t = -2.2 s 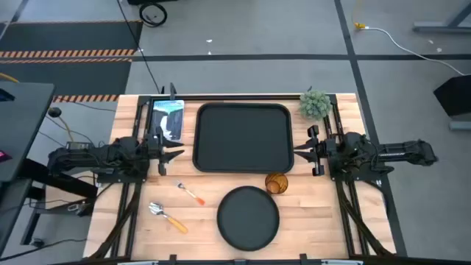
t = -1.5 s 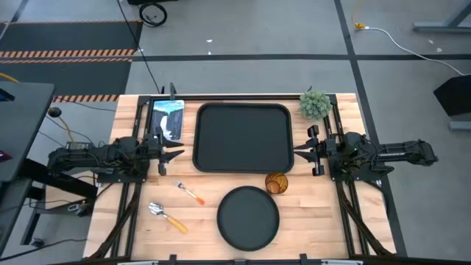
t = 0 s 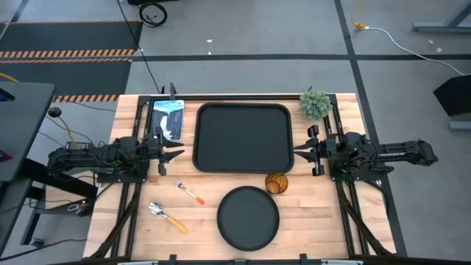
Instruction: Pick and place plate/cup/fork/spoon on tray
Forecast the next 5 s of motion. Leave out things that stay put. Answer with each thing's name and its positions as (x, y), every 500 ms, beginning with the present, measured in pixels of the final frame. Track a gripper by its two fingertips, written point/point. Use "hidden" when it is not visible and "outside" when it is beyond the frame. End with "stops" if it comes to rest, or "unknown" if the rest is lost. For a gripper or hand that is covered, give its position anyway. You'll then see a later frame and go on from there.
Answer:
robot's left gripper: (184, 145)/(185, 150) (178, 136)/(178, 141) (177, 134)/(177, 139) (189, 140)/(189, 144) (199, 147)/(199, 151) (219, 157)/(219, 162) (247, 165)/(248, 170) (264, 167)/(268, 175) (268, 164)/(273, 172) stops

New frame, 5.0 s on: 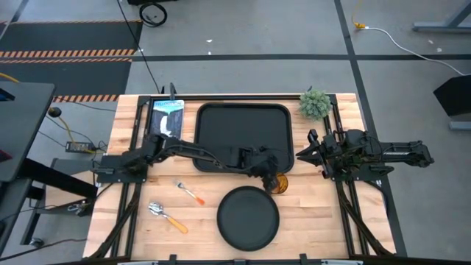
amber cup: (276, 183) (276, 183) (274, 183) (273, 182) (273, 182) (274, 182) (275, 166) (273, 136) (270, 120) stops
robot's left gripper: (268, 165)/(274, 175) (266, 168)/(272, 177) (265, 172)/(270, 181) (267, 173)/(270, 178) (269, 172)/(269, 173) (270, 171)/(270, 172) (272, 157)/(272, 157) (268, 122)/(268, 122) (263, 107)/(263, 107) stops

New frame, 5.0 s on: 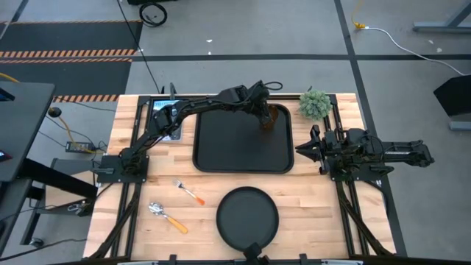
amber cup: (269, 118) (269, 118) (269, 119) (270, 119) (274, 117) (277, 116) stops
robot's left gripper: (263, 107)/(265, 110) (265, 103)/(269, 108) (254, 115)/(258, 121) (259, 120)/(263, 127) (265, 119)/(269, 125) (268, 116)/(272, 121) (260, 136)/(263, 142) (255, 161)/(257, 168) (237, 175)/(237, 183) (234, 174)/(233, 181) (233, 170)/(233, 178)

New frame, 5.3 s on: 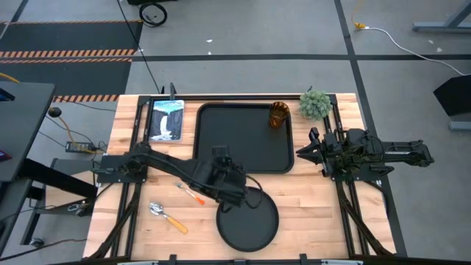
robot's left gripper: (230, 164)/(231, 173) (229, 167)/(229, 176) (215, 173)/(217, 181) (212, 187)/(216, 191) (216, 194)/(220, 199) (218, 198)/(223, 203) (219, 200)/(223, 205) (218, 200)/(223, 205) (220, 201)/(222, 204) (221, 200)/(221, 200) (229, 189)/(229, 189)

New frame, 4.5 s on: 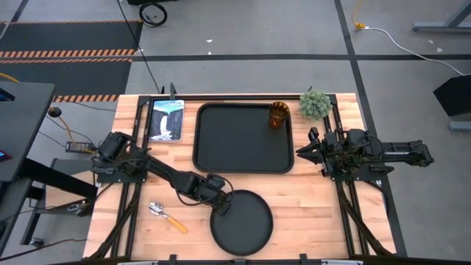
round black plate: (241, 222) (250, 211) (259, 169) (256, 156) (252, 144) (256, 146) (257, 146) stops
robot's left gripper: (221, 200)/(221, 200) (229, 189)/(229, 189) (236, 151)/(237, 151) (227, 128)/(227, 128) (229, 132)/(230, 132) (232, 130)/(235, 132) (226, 144)/(228, 146) (217, 159)/(220, 161) (214, 182)/(217, 183) (211, 182)/(214, 182) (194, 189)/(199, 188)

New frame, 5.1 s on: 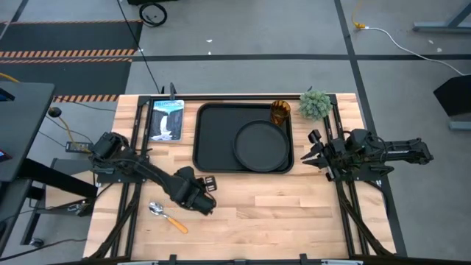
fork with orange handle: hidden hidden hidden hidden hidden hidden hidden hidden (188, 200) (194, 176) (213, 143)
robot's left gripper: (196, 187)/(201, 186) (192, 196)/(196, 195) (182, 198)/(190, 195) (184, 194)/(193, 191) (188, 196)/(196, 193) (190, 196)/(196, 194) (193, 198)/(193, 198) (192, 202)/(192, 202) (188, 201)/(188, 201) (192, 176)/(193, 176) (213, 143)/(214, 143)

